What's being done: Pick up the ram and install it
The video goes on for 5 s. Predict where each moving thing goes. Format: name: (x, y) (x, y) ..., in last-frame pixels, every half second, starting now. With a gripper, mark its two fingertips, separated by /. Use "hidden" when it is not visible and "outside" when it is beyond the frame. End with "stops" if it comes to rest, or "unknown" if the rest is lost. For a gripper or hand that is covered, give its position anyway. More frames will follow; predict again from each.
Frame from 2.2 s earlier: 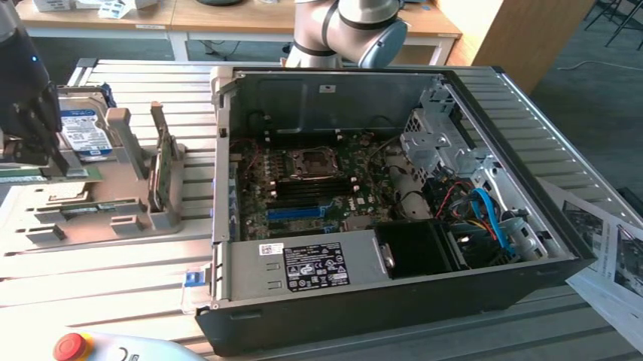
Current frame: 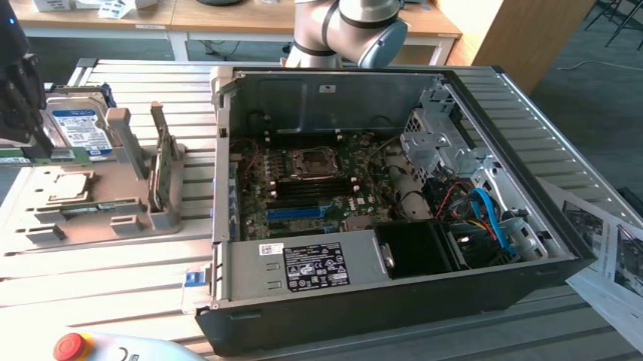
green RAM stick: (24, 157) (20, 154) (16, 150) (15, 150) (13, 148) (12, 145) (10, 142) (8, 140) (7, 137) stops
gripper: (45, 156)/(44, 157) (42, 152)/(41, 154) (38, 148)/(37, 149) (37, 147)/(37, 148) (38, 147)/(37, 148) (39, 146)/(39, 147) (37, 143)/(36, 144) (33, 138)/(33, 139) (31, 135)/(31, 136) (30, 133)/(29, 134) (28, 130)/(27, 131)

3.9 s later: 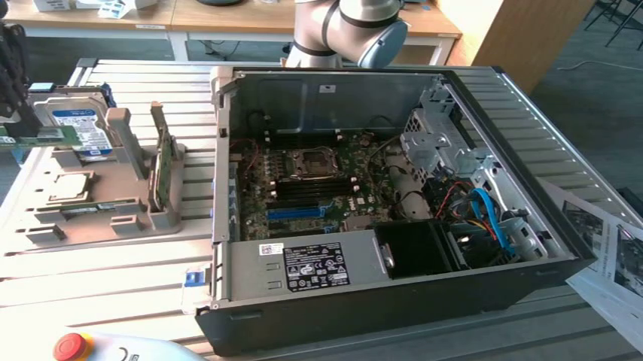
green RAM stick: (7, 137) (6, 136) (4, 134) (3, 132) (2, 131) (4, 131) (6, 132) (10, 133) (15, 133) (20, 134) (26, 135)
gripper: (32, 136)/(31, 137) (30, 133)/(29, 134) (28, 130)/(27, 132) (27, 129)/(26, 130) (27, 129)/(26, 130) (29, 129)/(28, 130) (32, 130)/(32, 131) (38, 131)/(37, 132) (43, 131)/(43, 133) (49, 132)/(49, 133) (54, 133)/(53, 134)

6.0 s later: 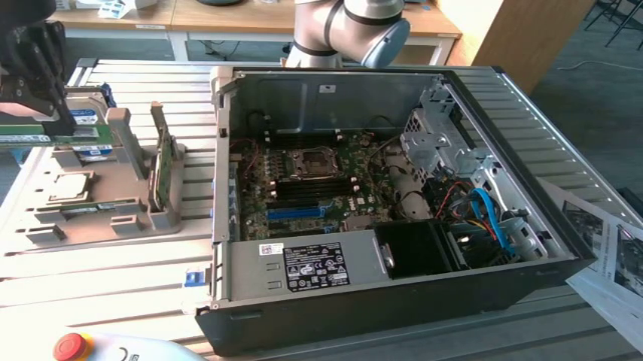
green RAM stick: (36, 136) (45, 137) (54, 138) (62, 139) (68, 140) (74, 141) (80, 141) (86, 142) (93, 142) (100, 143) (108, 144)
gripper: (65, 134)/(65, 135) (73, 135)/(72, 136) (81, 136)/(81, 137) (91, 137)/(91, 138) (102, 139)/(102, 140) (111, 139)/(110, 140) (111, 139)/(111, 140) (112, 139)/(111, 140) (116, 140)/(116, 141) (124, 141)/(124, 142) (134, 142)/(134, 143)

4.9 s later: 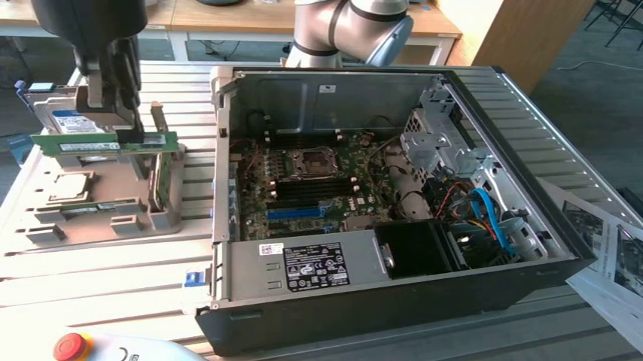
green RAM stick: (106, 143) (117, 144) (128, 145) (139, 146) (151, 147) (162, 147) (174, 147) (186, 147) (199, 147) (212, 148) (224, 148)
gripper: (132, 141)/(132, 142) (142, 142)/(142, 143) (153, 143)/(153, 144) (164, 143)/(164, 144) (175, 144)/(175, 145) (186, 144)/(186, 145) (197, 144)/(197, 145) (209, 144)/(209, 145) (221, 144)/(221, 146) (233, 144)/(233, 146) (245, 145)/(245, 146)

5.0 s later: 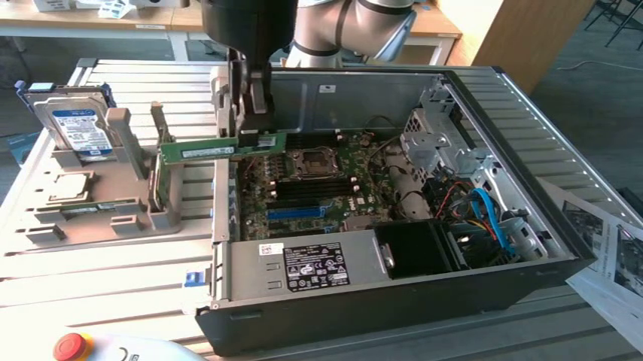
green RAM stick: (224, 148) (235, 148) (247, 148) (259, 148) (262, 148) (263, 148) (266, 147) (271, 147) (273, 147) stops
gripper: (245, 145)/(245, 146) (256, 145)/(257, 146) (268, 145)/(268, 146) (279, 145)/(279, 146) (282, 145)/(282, 146) (283, 145)/(283, 146) (286, 144)/(286, 146) (291, 144)/(291, 145) (291, 144)/(291, 145) stops

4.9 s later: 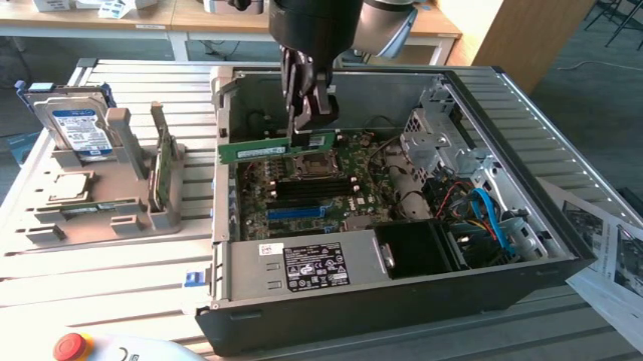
green RAM stick: (277, 147) (278, 147) (278, 147) (278, 147) (282, 145) (285, 142) (289, 139) (292, 136) stops
gripper: (296, 144)/(296, 145) (297, 144)/(297, 145) (297, 144)/(297, 145) (297, 144)/(297, 145) (300, 143)/(300, 144) (304, 140)/(304, 141) (309, 134)/(309, 135) stops

